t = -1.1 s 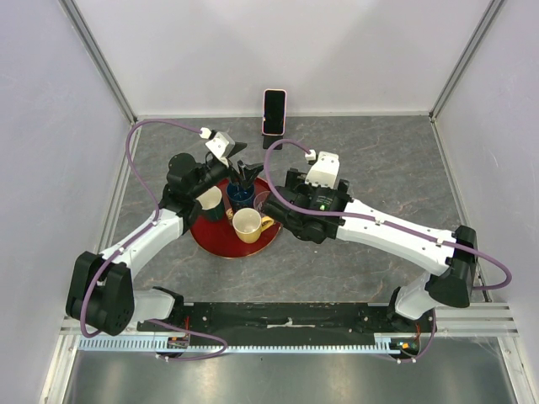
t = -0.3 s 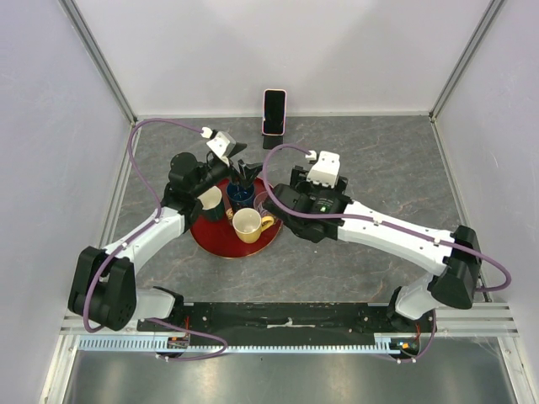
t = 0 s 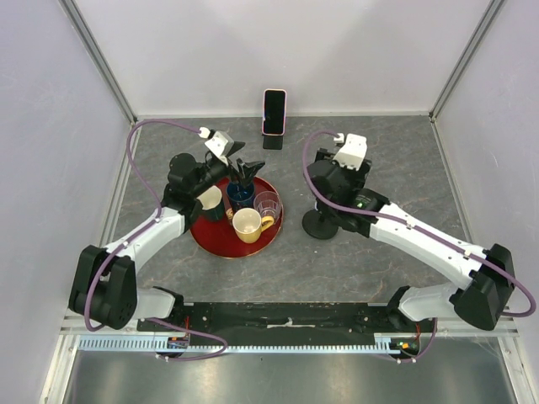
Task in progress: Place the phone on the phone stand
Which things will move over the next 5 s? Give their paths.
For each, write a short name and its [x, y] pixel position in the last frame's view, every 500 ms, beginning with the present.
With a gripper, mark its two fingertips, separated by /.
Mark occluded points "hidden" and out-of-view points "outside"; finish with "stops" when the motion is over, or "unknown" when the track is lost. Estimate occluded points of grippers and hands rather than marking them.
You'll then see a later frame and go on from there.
phone with light blue case: [327, 189] [324, 172] hidden hidden hidden hidden hidden hidden hidden [302, 106] [302, 106]
black round-base phone stand: [322, 212] [320, 194] [312, 171] [306, 142] [303, 128] stops
robot's left gripper: [245, 144]/[263, 161] [246, 145]/[264, 161] [244, 144]/[262, 158] [246, 149]/[263, 161] [250, 151]/[265, 162] [250, 151]/[266, 162] [250, 151]/[266, 162] [251, 151]/[266, 163] [251, 151]/[266, 163] [247, 148]/[263, 160] [237, 190]/[248, 200]
robot's right gripper: [325, 164]/[353, 170] [315, 155]/[343, 155] [309, 126]/[336, 127] [301, 97]/[326, 99] [299, 85]/[323, 87] [291, 86]/[315, 89] [293, 87]/[317, 89] [291, 83]/[319, 86] [290, 52]/[321, 61] [286, 78]/[321, 83] [332, 185]/[362, 186]

